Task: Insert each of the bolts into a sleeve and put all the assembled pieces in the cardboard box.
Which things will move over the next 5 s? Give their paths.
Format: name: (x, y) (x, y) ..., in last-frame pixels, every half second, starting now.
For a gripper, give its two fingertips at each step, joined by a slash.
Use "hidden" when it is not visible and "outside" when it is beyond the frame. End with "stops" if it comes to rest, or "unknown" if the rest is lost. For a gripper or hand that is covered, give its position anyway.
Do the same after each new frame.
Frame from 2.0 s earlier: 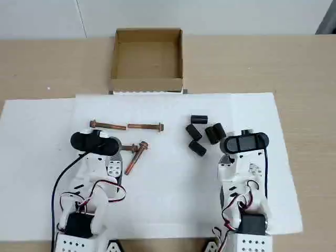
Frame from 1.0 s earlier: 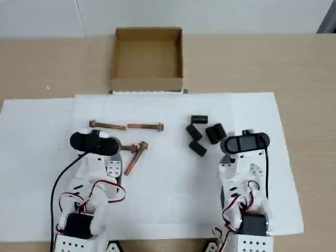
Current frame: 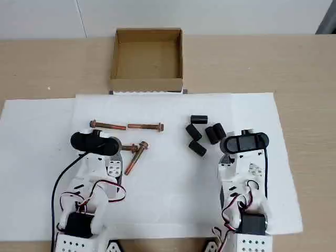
left gripper: (115, 140)/(111, 139) (116, 140)/(111, 139) (112, 136)/(107, 136) (108, 133)/(103, 132) (104, 130)/(99, 129) (104, 132)/(99, 131) (103, 133)/(98, 133) (103, 135)/(98, 134) (104, 134)/(98, 133) (104, 132)/(98, 130) (105, 131)/(98, 128)
right gripper: (228, 138)/(233, 137) (228, 138)/(233, 137) (230, 141)/(236, 139) (233, 143)/(239, 142) (235, 146)/(242, 145) (229, 138)/(238, 136) (224, 130)/(235, 126) (219, 125)/(232, 120) (215, 131)/(229, 125) (217, 130)/(230, 125) (220, 130)/(231, 125)

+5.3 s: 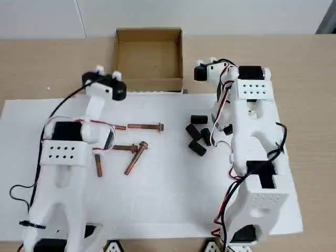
copper-colored bolt: (146, 127) (146, 127) (146, 127) (146, 127) (146, 127) (146, 127) hidden hidden hidden (113, 86) (112, 99)
black sleeve: (226, 128) (226, 128) (226, 128) (227, 128) (231, 129) (237, 129) (242, 122) hidden hidden (235, 130) (211, 132)
left gripper: (106, 130)/(98, 126) (121, 130)/(114, 122) (136, 130)/(130, 118) (146, 130)/(141, 117) (148, 131)/(147, 119) (151, 130)/(152, 123) (150, 116)/(150, 110) (139, 86)/(135, 80) (124, 76)/(119, 74) (114, 75)/(108, 76) (112, 88)/(105, 91)
right gripper: (221, 129)/(231, 124) (221, 129)/(231, 125) (221, 130)/(231, 125) (221, 129)/(231, 125) (226, 129)/(236, 125) (232, 130)/(242, 125) (236, 123)/(247, 119) (244, 111)/(256, 109) (241, 124)/(253, 123) (229, 133)/(242, 131) (204, 135)/(217, 132)

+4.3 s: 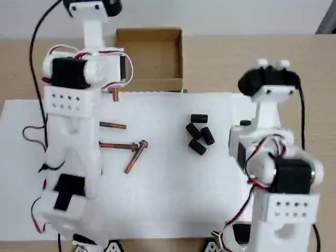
copper-colored bolt: (113, 80) (113, 94) (112, 108) (114, 120) (126, 126) (128, 123) (131, 121) (137, 128) (142, 135) (147, 143) hidden
black sleeve: (245, 129) (221, 131) (196, 134) (172, 137) (152, 142) hidden hidden hidden hidden hidden hidden
left gripper: (116, 70)/(109, 70) (113, 83)/(106, 85) (110, 96)/(103, 100) (111, 107)/(104, 113) (125, 112)/(118, 118) (126, 108)/(118, 114) (128, 107)/(121, 113) (135, 114)/(127, 119) (140, 122)/(132, 127) (145, 130)/(138, 135) (147, 132)/(133, 133)
right gripper: (239, 132)/(251, 131) (214, 134)/(227, 132) (189, 136)/(202, 132) (165, 139)/(178, 134) (146, 147)/(157, 139) (144, 150)/(155, 141) stops

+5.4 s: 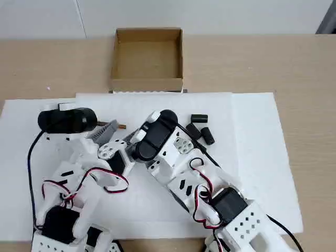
copper-colored bolt: hidden (189, 126) (177, 80) hidden hidden hidden hidden (174, 62) stops
black sleeve: hidden (187, 121) (176, 77) hidden hidden hidden hidden (174, 60) stops
left gripper: (140, 130)/(116, 121) (100, 141)/(94, 140) (107, 150)/(102, 149) (109, 148)/(104, 147) stops
right gripper: (145, 151)/(155, 143) (180, 124)/(194, 120) (171, 80)/(182, 76) (166, 62)/(176, 57) (165, 65)/(179, 58) (178, 70)/(192, 64) (192, 75)/(206, 69) (200, 90)/(214, 86) (200, 122)/(214, 117) (200, 138)/(214, 133) (201, 138)/(212, 133)

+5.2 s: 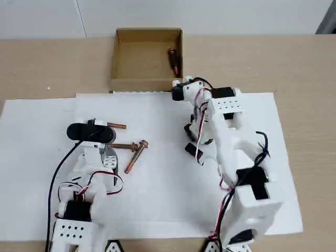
copper-colored bolt: (108, 124) (108, 124) (108, 124) (108, 124) (108, 124) (108, 124) (108, 124) (107, 126) (106, 127) (104, 123) (131, 95)
black sleeve: (206, 136) hidden (248, 139) (252, 142) (256, 147) (261, 151) (270, 154) (271, 154) (271, 154) (274, 152) (277, 149)
left gripper: (109, 148)/(104, 147) (114, 148)/(110, 147) (102, 137)/(97, 136) (101, 129)/(93, 131) (104, 121)/(94, 127) (106, 114)/(95, 124) (105, 118)/(95, 130) (104, 121)/(97, 130) (103, 123)/(99, 128) (102, 118)/(98, 124) (129, 85)/(123, 89)
right gripper: (201, 138)/(212, 133) (215, 128)/(226, 125) (237, 137)/(249, 138) (245, 143)/(257, 145) (249, 147)/(262, 150) (254, 151)/(267, 155) (262, 153)/(275, 158) (264, 153)/(277, 159) (264, 153)/(277, 159) (266, 151)/(279, 156) (269, 150)/(282, 155)

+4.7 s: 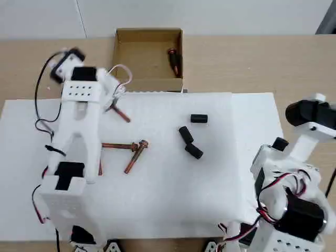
copper-colored bolt: (116, 109) (142, 86) (151, 122) (149, 114) (148, 107) (158, 124) (160, 135) (163, 148) (169, 158) (183, 155) (197, 152)
black sleeve: (278, 146) (277, 150) (253, 149) (219, 148) (185, 147) (173, 154) (170, 155) (170, 156) (171, 156) (184, 151) (196, 146)
left gripper: (113, 102)/(109, 108) (140, 74)/(133, 77) (150, 104)/(143, 107) (149, 99)/(141, 103) (148, 94)/(139, 99) (157, 109)/(148, 113) (159, 119)/(150, 123) (162, 132)/(153, 136) (161, 142)/(153, 145) (142, 134)/(135, 136) (123, 126)/(117, 127)
right gripper: (269, 147)/(282, 153) (268, 152)/(282, 157) (245, 153)/(259, 154) (212, 152)/(225, 151) (178, 152)/(192, 148) (167, 159)/(180, 153) (165, 161)/(177, 155) (165, 161)/(177, 155) (167, 161)/(179, 155) (178, 156)/(191, 150) (189, 151)/(203, 146)

